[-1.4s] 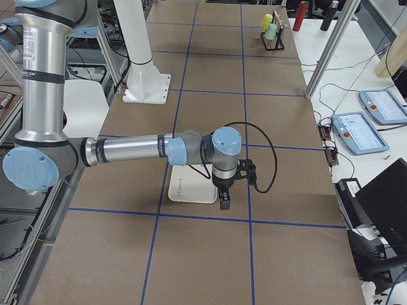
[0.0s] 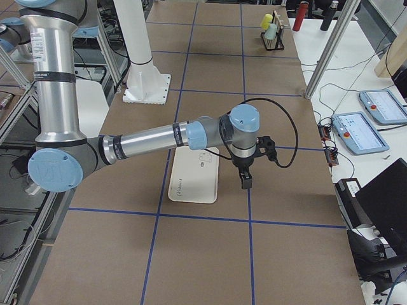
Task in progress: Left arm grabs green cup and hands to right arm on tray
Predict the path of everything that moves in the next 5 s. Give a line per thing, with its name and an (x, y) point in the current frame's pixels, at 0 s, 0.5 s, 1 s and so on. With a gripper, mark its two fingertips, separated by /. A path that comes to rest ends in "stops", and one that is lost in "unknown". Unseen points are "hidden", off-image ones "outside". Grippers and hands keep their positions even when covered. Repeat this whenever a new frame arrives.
robot's left gripper: outside outside/(250, 0) (265, 9)/(263, 13) (267, 20)/(267, 26) (272, 23)/(272, 29) stops
robot's right gripper: (237, 168)/(244, 188) (255, 150)/(261, 169) (263, 141)/(270, 159) (263, 139)/(269, 156) stops

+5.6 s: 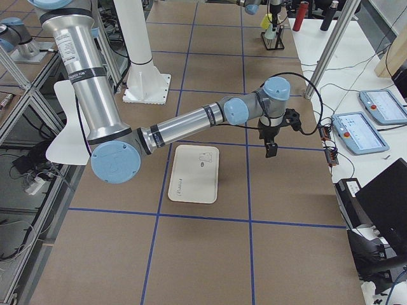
light green cup: (271, 32) (271, 32) (271, 32) (271, 32) (272, 29) (274, 26) (273, 22) (270, 19) (269, 17) (268, 15) (266, 14)
robot's left gripper: (273, 25)/(274, 32) (273, 25)/(273, 32) (272, 26)/(273, 33) (272, 27)/(273, 33) (274, 25)/(274, 30) (276, 21)/(276, 26) (276, 17)/(277, 21) (273, 14)/(273, 17) (270, 12)/(271, 14) (268, 11)/(271, 11) (265, 13)/(268, 10)
robot's right gripper: (262, 139)/(268, 156) (262, 139)/(268, 156) (262, 139)/(268, 157) (262, 140)/(268, 157) (262, 139)/(268, 157) (262, 139)/(268, 156) (262, 139)/(268, 156) (262, 139)/(268, 156) (262, 130)/(266, 147) (264, 111)/(265, 129) (262, 92)/(262, 112)

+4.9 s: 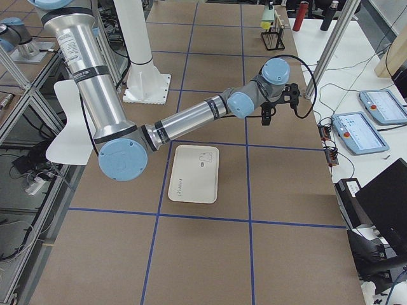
light green cup: (268, 14) (261, 14) (255, 14) (249, 16) (243, 18) (233, 19) (221, 21) (211, 23) stops
robot's left gripper: (266, 12)/(270, 10) (258, 15)/(262, 11) (251, 14)/(256, 8) (248, 17)/(253, 10) (241, 18)/(246, 10) (230, 16)/(236, 8) (217, 16)/(224, 7) (209, 23)/(216, 14) (208, 25)/(215, 16) stops
robot's right gripper: (263, 96)/(263, 116) (257, 77)/(255, 97) (258, 65)/(255, 86) (260, 57)/(257, 79) (252, 47)/(251, 69) (238, 39)/(237, 60) (226, 29)/(225, 50) (215, 21)/(213, 40) (211, 18)/(206, 35) (209, 17)/(205, 34) (211, 15)/(205, 32)

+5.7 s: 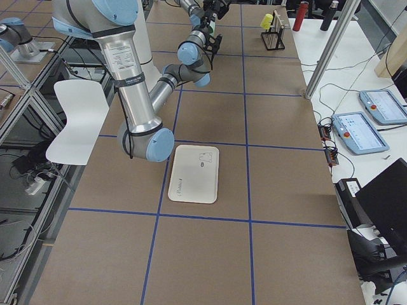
light green cup: (209, 25) (208, 25) (207, 25) (207, 26) (208, 28) (211, 35) (221, 50) (230, 65) (239, 78) (250, 104) (250, 127)
robot's left gripper: (205, 27)/(212, 19) (204, 28)/(211, 20) (204, 28)/(211, 20) (204, 28)/(211, 20) (203, 28)/(211, 16) (204, 27)/(212, 14) (208, 31)/(215, 18) (221, 36)/(225, 27) (234, 29)/(236, 24) (238, 17)/(238, 18) (239, 2)/(236, 8)
robot's right gripper: (212, 13)/(207, 30) (212, 12)/(207, 30) (212, 15)/(208, 29) (211, 19)/(209, 26) (210, 23)/(210, 23) (211, 25)/(210, 26) (220, 40)/(220, 41) (232, 60)/(232, 60) (245, 78)/(245, 78) (255, 102)/(255, 103) (253, 125)/(253, 125)

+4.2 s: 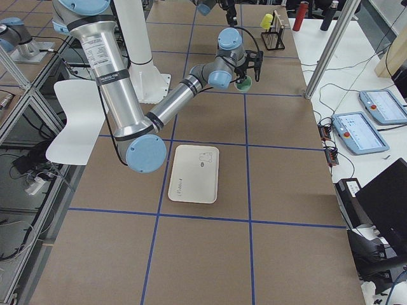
light green cup: (243, 83) (255, 119) (244, 131) (232, 141) (220, 149) (210, 154) (201, 158) (198, 162) (197, 166) stops
robot's left gripper: (236, 25)/(237, 23) (240, 10)/(238, 14) outside/(233, 3) outside outside stops
robot's right gripper: (250, 87)/(250, 88) (256, 112)/(256, 112) (248, 134)/(248, 134) (234, 145)/(234, 146) (219, 141)/(220, 141) (208, 145)/(208, 145) (201, 150)/(201, 150) (198, 157)/(198, 158) (198, 159)/(198, 161) (201, 148)/(202, 160) (213, 147)/(215, 164)

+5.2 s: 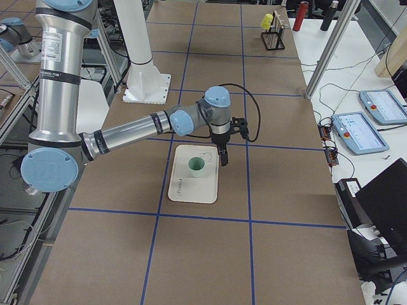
robot's right gripper: (220, 149)/(223, 165) (230, 167)/(237, 187) (225, 194)/(232, 217) (221, 199)/(227, 222) (216, 202)/(219, 225) (222, 198)/(223, 222) (223, 197)/(224, 220) (224, 197)/(225, 220) (224, 196)/(226, 219) (226, 195)/(228, 218) (229, 194)/(231, 218)

